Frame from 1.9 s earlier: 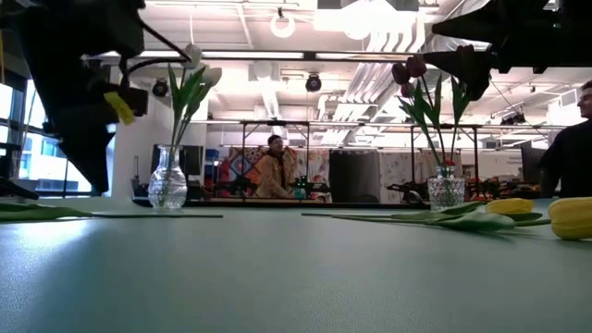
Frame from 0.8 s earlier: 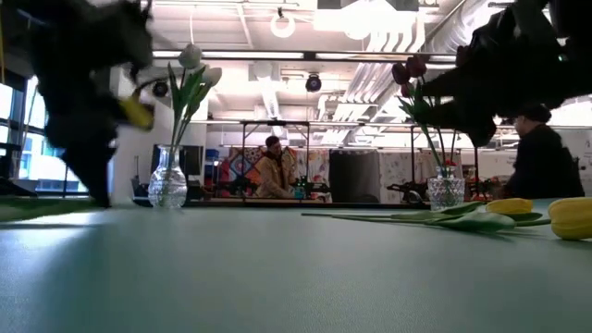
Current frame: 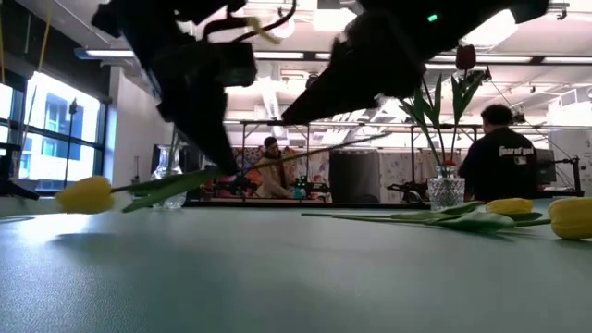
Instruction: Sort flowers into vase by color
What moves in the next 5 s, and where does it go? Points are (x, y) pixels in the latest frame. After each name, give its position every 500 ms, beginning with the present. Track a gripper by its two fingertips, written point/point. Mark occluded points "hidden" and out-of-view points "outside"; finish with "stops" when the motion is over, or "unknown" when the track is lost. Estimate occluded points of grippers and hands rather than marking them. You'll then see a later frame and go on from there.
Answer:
yellow tulip: (190, 179) (199, 164) (214, 152) (250, 118) (258, 53) (251, 27) (246, 5) (217, 48) (135, 22) hidden hidden
robot's left gripper: (232, 174)/(232, 174) (251, 155)/(251, 155) (253, 138)/(254, 135) (228, 89)/(232, 80) (211, 68)/(209, 49) (243, 3)/outside outside (221, 28)/(221, 28) (139, 70)/(139, 70) outside outside
robot's right gripper: (288, 117)/(293, 112) (288, 166)/(292, 159) (298, 172)/(299, 172) (308, 142)/(308, 142) (273, 76)/(273, 76) (230, 44)/(230, 44) (234, 43)/(234, 43) (278, 152)/(292, 155) (303, 166)/(323, 164) stops

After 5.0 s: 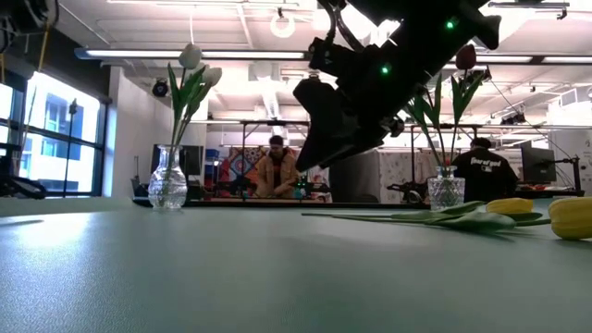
yellow tulip: (444, 212) (444, 212) (444, 212) (444, 212) (444, 212) (444, 212) (444, 212) (444, 212) (444, 212) (438, 199) (391, 136)
robot's right gripper: (301, 167)/(320, 165) (286, 159)/(307, 161) (285, 159)/(307, 162) (286, 167)/(306, 170) (308, 190)/(324, 191) (342, 177)/(354, 177) (420, 175)/(428, 167) (395, 201)/(400, 193) (404, 225)/(406, 218) (407, 219)/(407, 218) (359, 150)/(359, 150)

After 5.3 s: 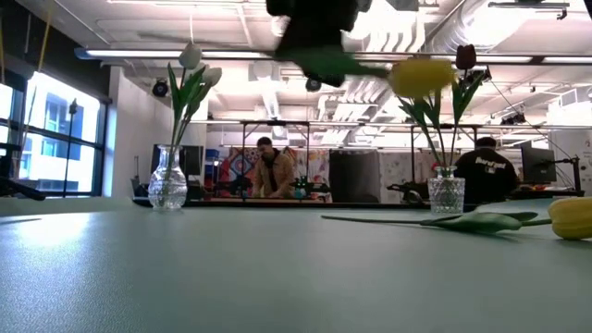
yellow tulip: (328, 65) (317, 71) (292, 60) (327, 89) (325, 51) hidden hidden hidden hidden hidden hidden
robot's right gripper: (286, 62)/(286, 63) (268, 64)/(268, 64) (258, 45)/(258, 45) (288, 95)/(288, 95) (263, 28)/(263, 28) outside outside outside outside outside outside

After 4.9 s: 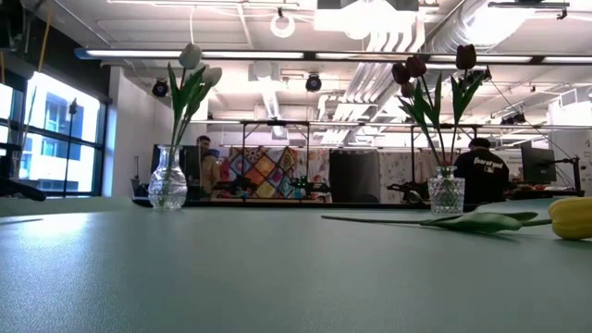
yellow tulip: (498, 221) (498, 221) (498, 221) (498, 221) (498, 221) (498, 221) (498, 221) (498, 221) (498, 221) (484, 204) (413, 119)
robot's right gripper: outside (294, 14)/(301, 27) (297, 27)/(305, 41) (299, 32)/(309, 45) (299, 32)/(309, 45) (301, 35)/(311, 47) (301, 35)/(311, 47) (309, 45)/(318, 58) (416, 157)/(424, 155) (438, 225)/(444, 221) (439, 230)/(440, 230)

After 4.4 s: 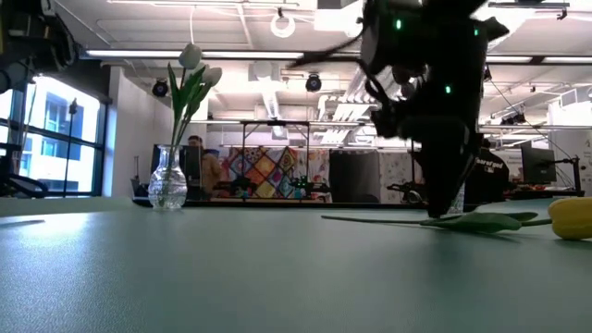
yellow tulip: (498, 221) (427, 136) (357, 51) (313, 13) (287, 7) hidden (273, 5) (266, 5) (232, 9) (199, 10) hidden
robot's right gripper: (433, 214)/(439, 211) (443, 236)/(445, 236) (331, 84)/(331, 85) outside (266, 2)/(266, 3) outside outside outside outside outside outside

